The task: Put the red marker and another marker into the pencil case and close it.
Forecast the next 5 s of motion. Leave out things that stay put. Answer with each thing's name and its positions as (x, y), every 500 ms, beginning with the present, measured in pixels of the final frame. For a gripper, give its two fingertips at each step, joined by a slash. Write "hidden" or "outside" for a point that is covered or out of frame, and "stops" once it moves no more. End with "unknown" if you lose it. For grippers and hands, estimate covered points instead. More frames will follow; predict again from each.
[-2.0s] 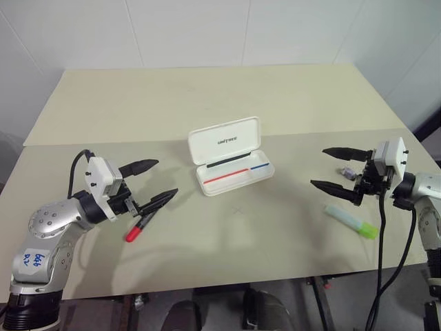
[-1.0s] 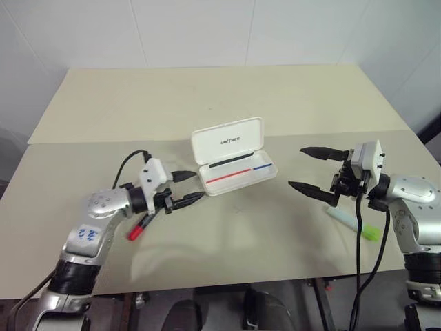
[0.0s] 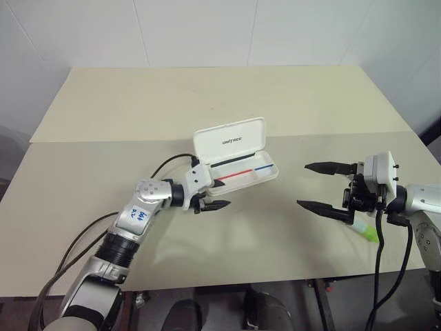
white pencil case: (234, 157) (236, 158) (239, 158) (242, 167) (243, 176) (244, 183) stops
red and black marker: hidden hidden (151, 216) (151, 216) hidden hidden (152, 215) (152, 215) (152, 215) (155, 208) (159, 199)
left gripper: (225, 184)/(231, 202) (224, 187)/(229, 200) (224, 191)/(227, 198) (226, 200)/(229, 209) (228, 207)/(232, 228) (229, 213)/(234, 242) (220, 196)/(231, 224) (158, 192)/(176, 220) (132, 205)/(154, 223) (147, 198)/(163, 210) (159, 193)/(168, 198)
right gripper: (305, 166)/(296, 201) (306, 160)/(297, 196) (307, 151)/(299, 188) (305, 151)/(297, 188) (304, 157)/(297, 194) (300, 161)/(295, 199) (289, 162)/(287, 198) (277, 170)/(281, 208) (273, 164)/(277, 201) stops

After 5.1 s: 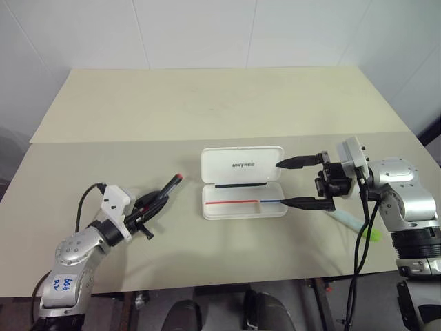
red and black marker: (160, 197) (199, 190) (237, 190) (243, 194) (243, 194) (243, 194) (242, 194) (242, 194) (241, 194) stops
green highlighter: (356, 224) (356, 224) (356, 224) (356, 224) (356, 224) (356, 224) (356, 224) (354, 224) (320, 218) (263, 210) (229, 206)
left gripper: (161, 192)/(169, 196) (199, 186)/(205, 194) (236, 186)/(240, 197) (247, 184)/(250, 198) (256, 171)/(263, 202) (228, 167)/(235, 201) (196, 165)/(201, 201) (184, 170)/(186, 207) (180, 174)/(183, 210) (179, 179)/(184, 215) (178, 182)/(184, 217)
right gripper: (276, 165)/(280, 201) (296, 168)/(294, 204) (316, 172)/(307, 207) (320, 175)/(308, 210) (322, 171)/(307, 205) (342, 185)/(327, 212) (366, 201)/(351, 224) (360, 218)/(349, 229) (322, 213)/(316, 226) (262, 201)/(263, 219) (227, 195)/(230, 215)

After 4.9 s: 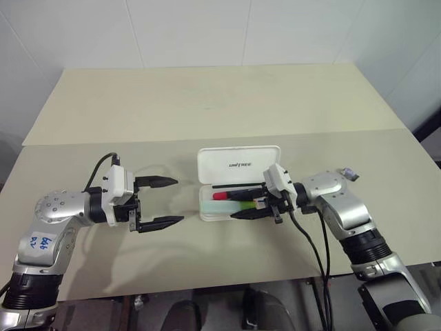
small purple eraser: (349, 174) (349, 174) (349, 174) (347, 173) (345, 172) (347, 173) (348, 173) (348, 173) (336, 172) (299, 169) (270, 200)
left gripper: (178, 182)/(184, 217) (178, 181)/(185, 217) (178, 178)/(185, 214) (190, 174)/(197, 210) (208, 170)/(215, 207) (217, 159)/(223, 198) (216, 159)/(223, 197) (214, 159)/(220, 197) (214, 158)/(220, 196) (210, 164)/(216, 200) (203, 176)/(210, 211)
right gripper: (227, 194)/(230, 216) (226, 196)/(229, 214) (224, 190)/(229, 219) (263, 175)/(259, 203) (333, 157)/(315, 175) (349, 158)/(328, 171) (365, 165)/(342, 174) (356, 169)/(333, 177) (340, 171)/(331, 174) (301, 166)/(296, 173) (272, 196)/(270, 205)

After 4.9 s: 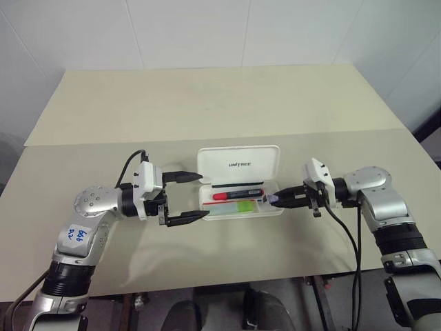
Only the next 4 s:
white pencil case: (240, 183) (240, 183) (240, 183) (240, 183) (240, 183) (242, 185) (244, 191) (246, 198) (247, 200)
left gripper: (203, 177)/(209, 212) (204, 174)/(212, 210) (201, 173)/(209, 209) (191, 180)/(196, 201) (179, 170)/(181, 177) (184, 162)/(185, 166) (201, 167)/(200, 171) (227, 191)/(227, 194) (240, 198)/(240, 201)
right gripper: (272, 195)/(270, 204) (269, 197)/(267, 206) (275, 183)/(277, 209) (294, 173)/(294, 205) (304, 164)/(300, 196) (303, 160)/(299, 192) (300, 160)/(296, 192) (297, 162)/(292, 194) (298, 163)/(290, 197)

